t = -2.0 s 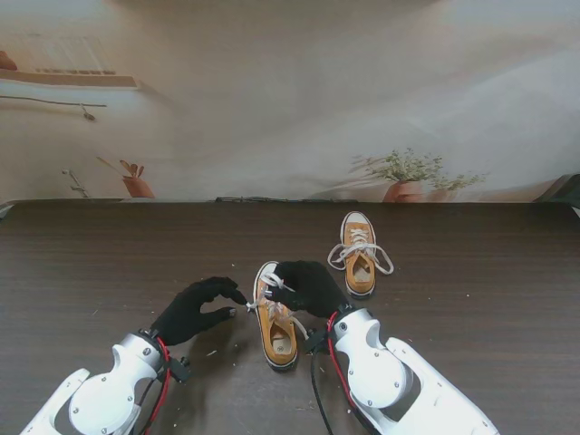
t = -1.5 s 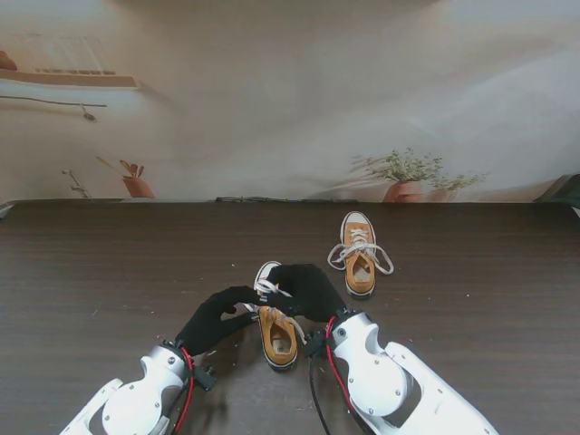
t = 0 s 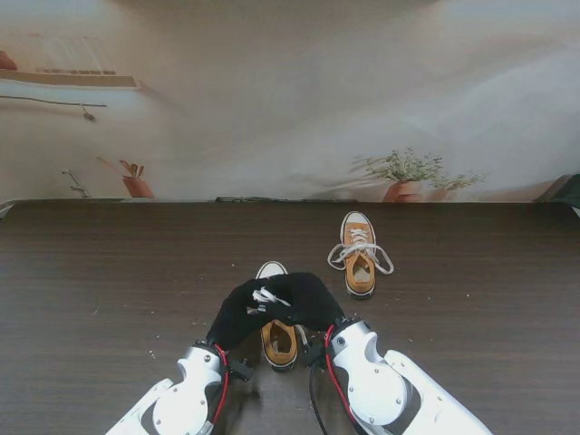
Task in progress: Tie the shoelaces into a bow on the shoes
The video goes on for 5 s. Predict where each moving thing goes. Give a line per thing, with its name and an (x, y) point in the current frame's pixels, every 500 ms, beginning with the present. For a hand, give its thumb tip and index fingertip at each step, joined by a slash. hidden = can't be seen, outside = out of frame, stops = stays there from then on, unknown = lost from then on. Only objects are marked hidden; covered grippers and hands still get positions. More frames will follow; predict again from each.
white shoelace: (274, 305) (274, 306) (275, 306) (263, 300) (251, 300) (247, 305) (248, 308) (251, 311) stops
left hand: (265, 309)/(266, 292) (261, 308)/(266, 293) (261, 306)/(265, 294) (244, 301)/(246, 291) (228, 308)/(227, 299) (222, 314)/(219, 304) (224, 321)/(222, 311) (229, 334)/(229, 322) (233, 344)/(235, 331) (235, 347)/(238, 329) (236, 350)/(241, 328)
right hand: (260, 307)/(261, 287) (262, 308)/(261, 289) (263, 308)/(263, 289) (261, 304)/(264, 287) (258, 300)/(263, 283) (257, 297)/(263, 281) (257, 295)/(263, 280) (259, 294)/(265, 280) stops

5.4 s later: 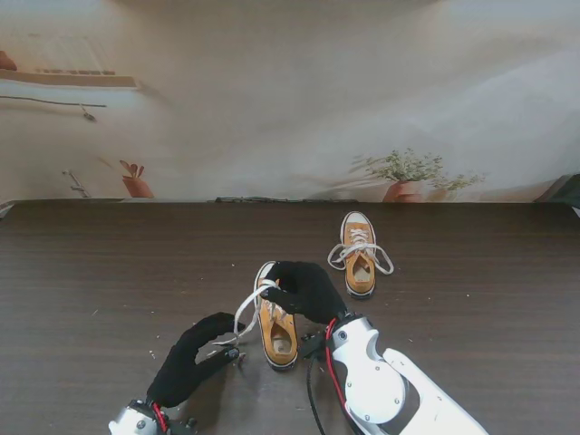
white shoelace: (255, 314) (257, 322) (258, 323) (261, 324) stops
left hand: (237, 353)/(244, 327) (225, 351)/(228, 325) (237, 325)/(238, 303) (251, 326)/(250, 315) (262, 340)/(264, 323) (263, 341)/(265, 323) (259, 333)/(259, 310) (269, 333)/(260, 308) (274, 332)/(261, 306) stops
right hand: (262, 293)/(266, 279) (261, 294)/(265, 280) (262, 297)/(264, 283) (264, 302)/(265, 286) (263, 304)/(263, 289) (264, 304)/(263, 289) (263, 304)/(263, 290) (262, 307)/(262, 291) (262, 309)/(261, 293) stops

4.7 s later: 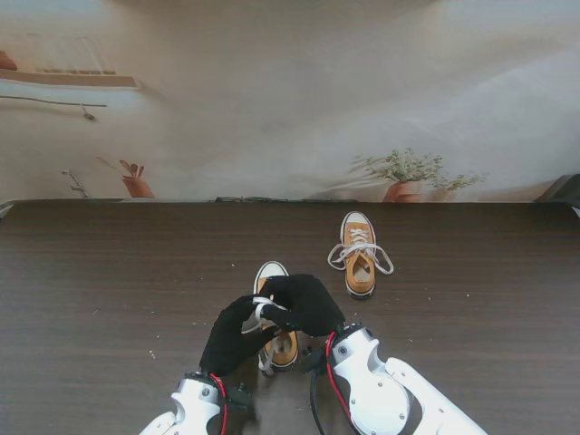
left hand: (277, 330)/(261, 304) (274, 328)/(259, 305) (274, 328)/(258, 308) (269, 325)/(258, 310) (262, 330)/(255, 314) (264, 337)/(256, 317) (272, 338)/(258, 318) (279, 339)/(262, 322) (278, 337)/(261, 322) (265, 334)/(255, 318) (256, 330)/(251, 313)

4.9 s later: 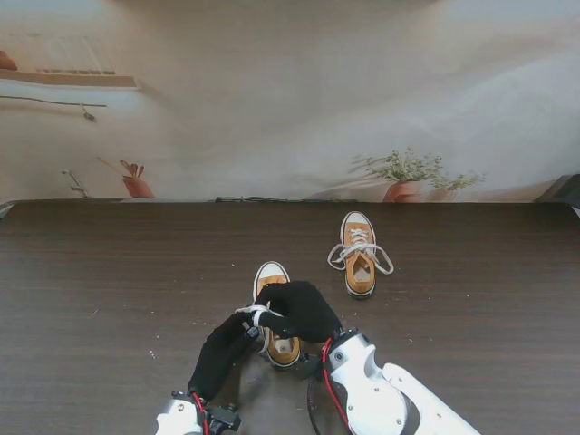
left hand: (256, 331)/(250, 315) (256, 328)/(254, 301) (263, 328)/(261, 297) (258, 326)/(258, 296) (249, 322)/(256, 295) (250, 319)/(263, 291) (253, 317)/(270, 289) (254, 318)/(269, 293) (253, 318)/(266, 290) (251, 317)/(270, 291) (244, 315)/(260, 293)
right hand: (257, 318)/(255, 304) (253, 321)/(250, 306) (256, 322)/(254, 306) (256, 324)/(252, 306) (250, 326)/(247, 308) (250, 326)/(248, 309) (251, 326)/(251, 310) (250, 328)/(251, 311) (249, 329)/(249, 313) stops

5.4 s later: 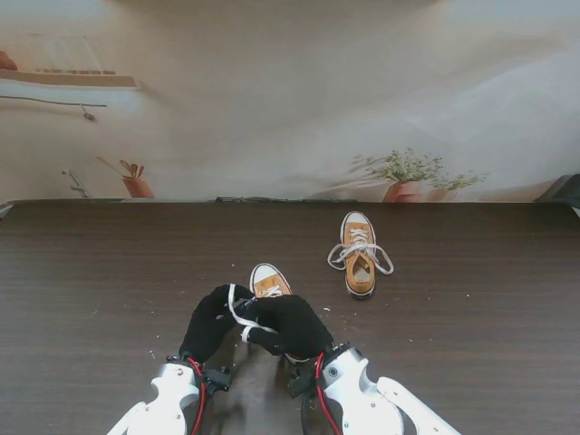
left hand: (239, 314)/(253, 295) (246, 316)/(271, 286) (251, 316)/(275, 289) (248, 314)/(267, 293) (241, 311)/(255, 296) (234, 303)/(245, 294) (229, 299)/(231, 289) (219, 297)/(220, 288) (217, 298)/(222, 289) (225, 301)/(232, 294) (248, 308)/(249, 294)
right hand: (246, 334)/(244, 315) (247, 332)/(246, 315) (248, 332)/(248, 314) (247, 333)/(247, 315) (248, 337)/(244, 310) (258, 340)/(246, 305) (270, 331)/(253, 297) (272, 317)/(262, 300) (268, 316)/(262, 301) (258, 316)/(258, 296) (256, 309)/(261, 290)

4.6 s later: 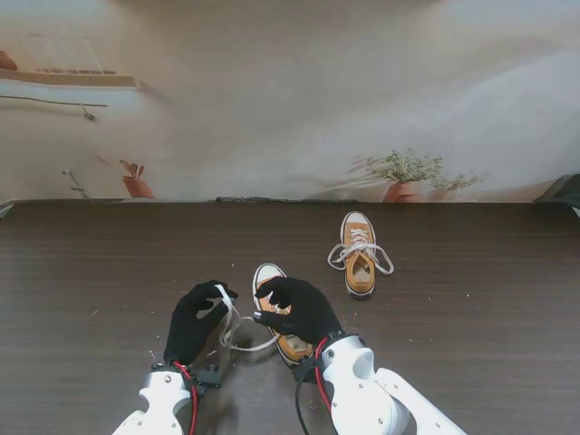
white shoelace: (248, 321) (261, 324) (266, 328) (267, 328) (268, 329) (267, 329) (267, 328) (268, 318) (269, 305) (270, 291) (274, 293)
left hand: (227, 303)/(236, 295) (254, 309)/(253, 294) (263, 316)/(266, 295) (264, 315)/(265, 297) (265, 314)/(265, 299) (264, 314)/(266, 301) (261, 310)/(266, 302) (239, 303)/(245, 295) (212, 295)/(217, 287) (184, 287)/(189, 279) (160, 290)/(164, 283)
right hand: (255, 315)/(256, 295) (256, 307)/(263, 288) (253, 308)/(265, 291) (257, 306)/(267, 291) (261, 303)/(269, 292) (263, 305)/(268, 293) (267, 307)/(273, 295) (290, 299)/(295, 288) (318, 288)/(324, 278) (346, 277)/(352, 268) (376, 281)/(382, 273)

